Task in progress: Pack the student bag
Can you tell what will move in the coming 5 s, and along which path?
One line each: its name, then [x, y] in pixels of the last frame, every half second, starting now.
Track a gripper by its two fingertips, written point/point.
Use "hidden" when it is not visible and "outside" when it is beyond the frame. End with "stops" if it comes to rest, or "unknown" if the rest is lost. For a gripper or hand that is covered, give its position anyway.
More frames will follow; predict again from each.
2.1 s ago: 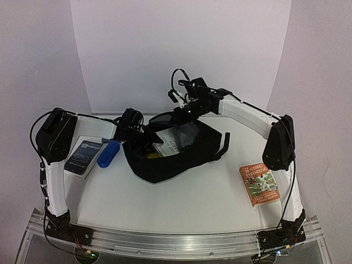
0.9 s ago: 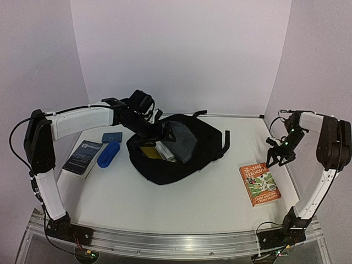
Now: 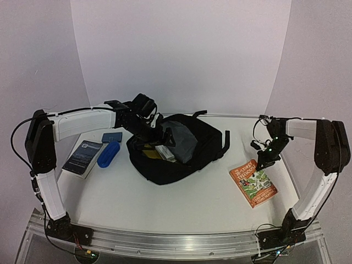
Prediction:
orange Treehouse book: [254, 183] [248, 169] [240, 154] [225, 151] [207, 145] [193, 104] [183, 85] [183, 81] [182, 78] stops
robot's left gripper: [155, 149]/[175, 145] [168, 135]/[186, 134] [200, 143]/[212, 143] [207, 147]/[216, 146] [197, 140]/[199, 139] [169, 87]/[171, 85] [171, 88]/[172, 84] [171, 84]/[171, 81] [167, 83]/[169, 76] [163, 91]/[166, 79] [170, 87]/[173, 74]
robot's right gripper: [253, 169]/[253, 169] [250, 152]/[250, 152] [247, 135]/[247, 135] [230, 136]/[230, 136] [215, 115]/[220, 110] [216, 90]/[218, 99] [205, 86]/[205, 99] [200, 85]/[201, 98] [198, 83]/[198, 85] [196, 80]/[196, 83] [191, 83]/[192, 87]

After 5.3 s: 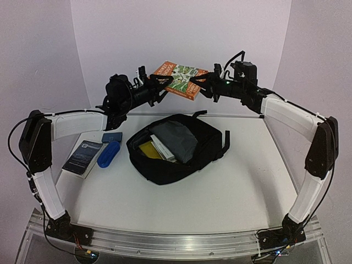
orange Treehouse book: [179, 80] [155, 99] [134, 113] [116, 124] [122, 132] [130, 138] [127, 137] [133, 139] [154, 141] [162, 147] [166, 144]
robot's left gripper: [172, 84]/[173, 77] [147, 103]/[148, 100] [122, 118]/[124, 114] [105, 129]/[106, 125] [115, 135]/[117, 131] [119, 139]/[121, 135] [116, 138]/[118, 134] [125, 142]/[126, 139] [145, 141]/[146, 137] [153, 148]/[154, 144] [158, 143]/[160, 139]
robot's right gripper: [187, 85]/[188, 88] [181, 100]/[192, 105] [164, 144]/[173, 137] [164, 152]/[171, 144] [170, 149]/[170, 149] [163, 140]/[171, 133] [167, 159]/[175, 150] [172, 151]/[172, 151] [175, 131]/[175, 131] [174, 132]/[174, 132] [176, 138]/[176, 138]

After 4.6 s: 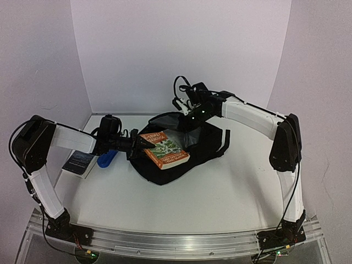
black backpack: [175, 147] [173, 150] [172, 148] [171, 150] [171, 150] [171, 150] [171, 150] [171, 149] [172, 149] [174, 148] [185, 148]
orange Treehouse book: [164, 150] [167, 142] [168, 139] [164, 142] [167, 142] [169, 142] [171, 142] [172, 143] [173, 144] hidden [191, 140]
white book: [173, 147] [172, 152] [168, 147] [166, 149] [166, 149] [166, 149] [166, 150] [166, 150] [166, 149] [167, 148] [181, 145]
yellow notebook: hidden [161, 157] [155, 152] [154, 153] [154, 153] [154, 153] [154, 153] [154, 153] [154, 153] [156, 152] [168, 151]
robot's left gripper: [153, 150]/[155, 146] [157, 140]/[158, 136] [159, 138]/[163, 130] [148, 143]/[155, 134] [149, 149]/[154, 142] [164, 138]/[164, 137] [163, 144]/[165, 141] [160, 143]/[162, 140] [168, 139]/[170, 137] [175, 140]/[178, 134] [152, 138]/[163, 124]
robot's right gripper: [174, 132]/[174, 132] [176, 138]/[176, 138] [173, 133]/[173, 133] [172, 134]/[172, 134] [172, 134]/[172, 134] [172, 134]/[172, 134] [171, 135]/[171, 135] [170, 136]/[170, 136] [167, 136]/[167, 136] [167, 137]/[167, 137] [187, 135]/[187, 135]

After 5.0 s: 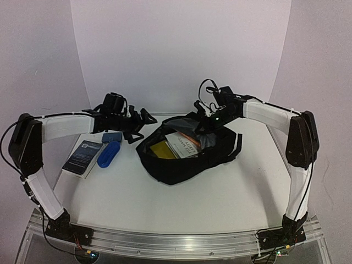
black backpack: [186, 148] [199, 144] stops
orange Treehouse book: [191, 140] [205, 136] hidden hidden hidden hidden hidden hidden hidden hidden hidden
dark blue 1984 book: [84, 159] [84, 159] [84, 159] [83, 159] [84, 158] [106, 161] [122, 154] [132, 141] [137, 125] [141, 124] [143, 123]
blue glasses case: [109, 154] [109, 154] [109, 154] [109, 154] [110, 155] [128, 156] [147, 155] [156, 155] stops
white book: [182, 145] [197, 143] stops
yellow notebook: [169, 151] [189, 149] stops
robot's left gripper: [144, 136]/[157, 121] [83, 156]/[99, 142] [80, 160]/[94, 155] [83, 162]/[99, 161] [94, 158]/[95, 158] [118, 160]/[118, 160] [121, 144]/[121, 144] [121, 120]/[121, 119] [128, 100]/[128, 99] [133, 97]/[133, 97] [137, 93]/[137, 93]
robot's right gripper: [193, 134]/[193, 134] [206, 132]/[210, 132] [203, 130]/[213, 128] [203, 127]/[214, 125] [204, 127]/[214, 126] [203, 124]/[213, 123] [196, 124]/[206, 124] [187, 123]/[195, 123] [184, 126]/[193, 125] [139, 118]/[150, 116] [127, 128]/[138, 124]

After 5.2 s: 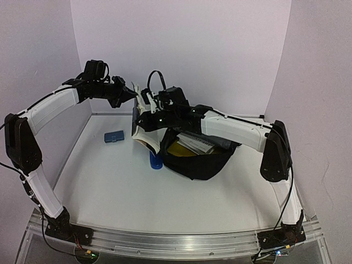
dark blue 1984 book: [144, 123] [155, 123] [159, 114] [158, 117] [159, 121] [159, 125] [157, 114] [176, 117] [178, 115] [179, 114] [169, 115]
robot's left gripper: [138, 93]/[138, 93] [125, 104]/[137, 87] [116, 113]/[132, 110] [135, 114]/[149, 133] [142, 106]/[152, 124] [149, 117]/[151, 120] [145, 103]/[147, 103] [166, 105]/[168, 104] [163, 98]/[169, 95] [168, 107]/[172, 102] [156, 113]/[157, 111]
robot's right gripper: [133, 127]/[134, 127] [154, 116]/[154, 116] [163, 101]/[163, 101] [163, 102]/[163, 102] [163, 111]/[163, 111] [169, 95]/[169, 111] [198, 91]/[196, 95] [197, 112]/[191, 106] [187, 108]/[187, 108] [183, 106]/[183, 106] [200, 96]/[206, 98]

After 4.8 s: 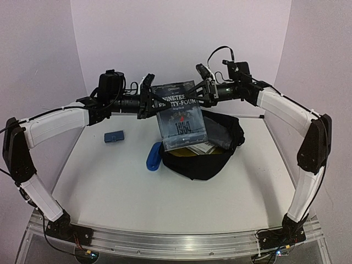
black backpack: [200, 144] [200, 144] [200, 144] [191, 146] [184, 148] [185, 148] [186, 148] [186, 148] [185, 148] [189, 149] [195, 150]
dark blue 1984 book: [179, 116] [153, 114] [137, 119] [156, 127] [171, 134] [172, 142] [174, 145] [175, 145] [175, 143] [179, 145] [186, 146]
blue glasses case: [155, 156] [155, 156] [154, 156] [143, 154] [134, 153] stops
white book: [197, 142] [197, 142] [197, 143] [187, 145] [179, 147] hidden hidden hidden hidden [186, 149] [194, 150]
yellow notebook: [191, 149] [191, 149] [190, 149] [176, 151] [166, 152] hidden hidden [168, 153] [167, 153] [172, 154] [179, 155]
robot's left gripper: [170, 106]/[171, 104] [136, 105]/[138, 103] [126, 114]/[127, 112] [141, 120]/[142, 118] [158, 133]/[159, 130] [161, 149]/[162, 146] [158, 149]/[159, 147] [163, 144]/[164, 142] [162, 144]/[169, 136] [139, 139]/[152, 131] [142, 149]/[151, 145]
robot's right gripper: [188, 97]/[187, 103] [195, 132]/[204, 123] [202, 143]/[202, 142] [187, 128]/[187, 128] [185, 130]/[185, 130] [185, 130]/[185, 130] [185, 131]/[185, 131] [185, 129]/[185, 129] [184, 133]/[184, 133] [189, 135]/[189, 135] [205, 134]/[205, 134]

